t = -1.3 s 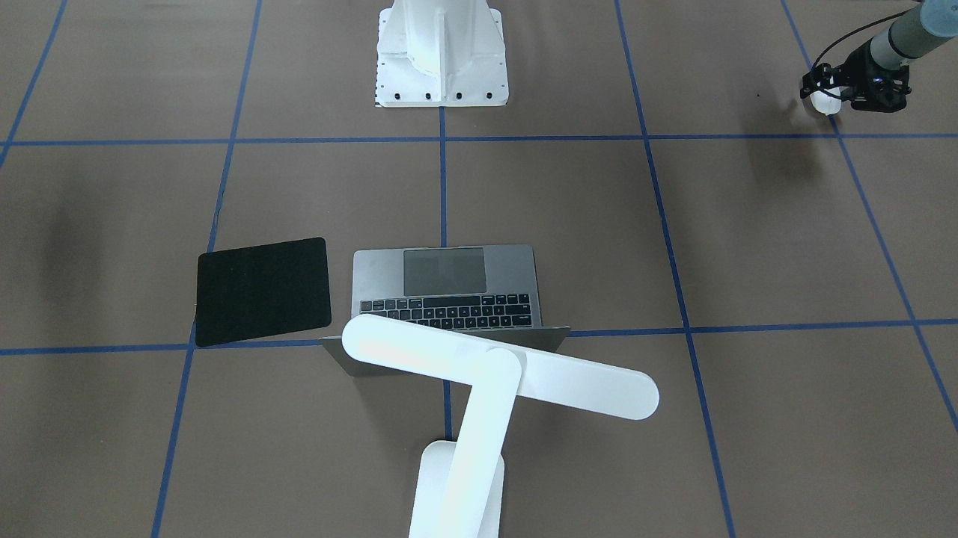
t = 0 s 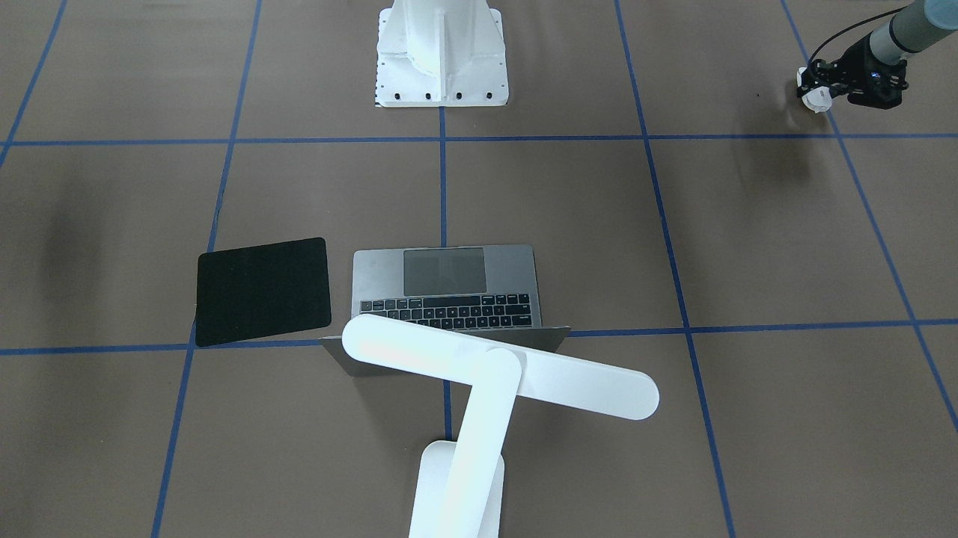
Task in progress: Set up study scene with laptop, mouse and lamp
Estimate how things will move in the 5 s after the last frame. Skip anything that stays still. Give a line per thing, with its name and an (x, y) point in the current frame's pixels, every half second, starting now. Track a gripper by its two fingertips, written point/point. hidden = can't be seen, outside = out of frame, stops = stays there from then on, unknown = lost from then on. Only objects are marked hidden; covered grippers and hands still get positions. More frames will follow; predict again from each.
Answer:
white computer mouse: (814, 93) (767, 102) (711, 116) (638, 137) (564, 159) (486, 186) (386, 233) (306, 269) (289, 270) (282, 272) (283, 275)
robot's left gripper: (816, 100)/(792, 96) (772, 115)/(750, 106) (724, 126)/(702, 116) (670, 141)/(646, 130) (597, 163)/(568, 153) (495, 193)/(462, 188) (374, 243)/(339, 242) (327, 278)/(291, 278) (312, 285)/(277, 284) (302, 272)/(266, 272) (302, 269)/(264, 270)

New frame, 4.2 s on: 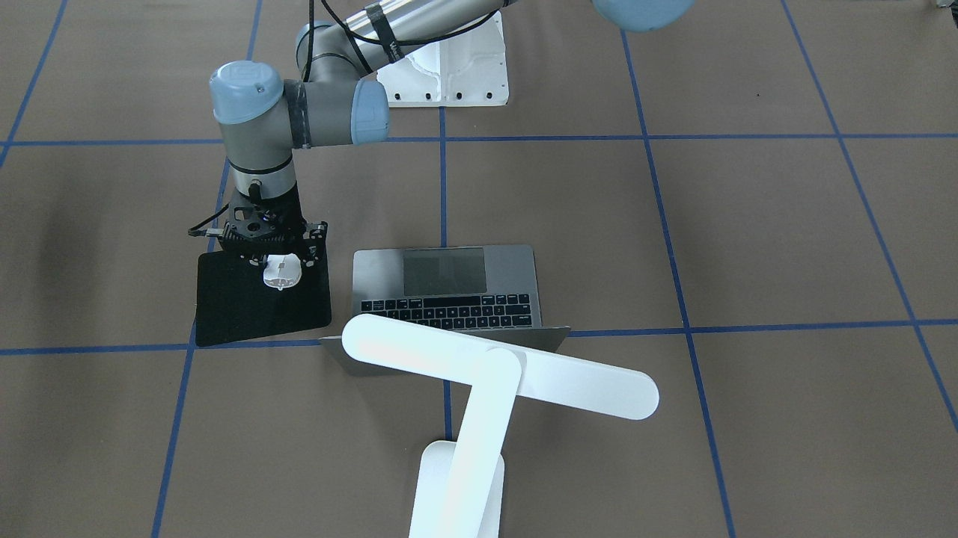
robot's left gripper: (305, 278)/(269, 277) (299, 269)/(264, 269) (307, 269)/(261, 270) (298, 265)/(241, 264) (319, 264)/(255, 262) (505, 276)/(445, 269) (762, 276)/(702, 257) outside/(906, 246) outside/(941, 240) outside/(942, 236) outside/(939, 225)

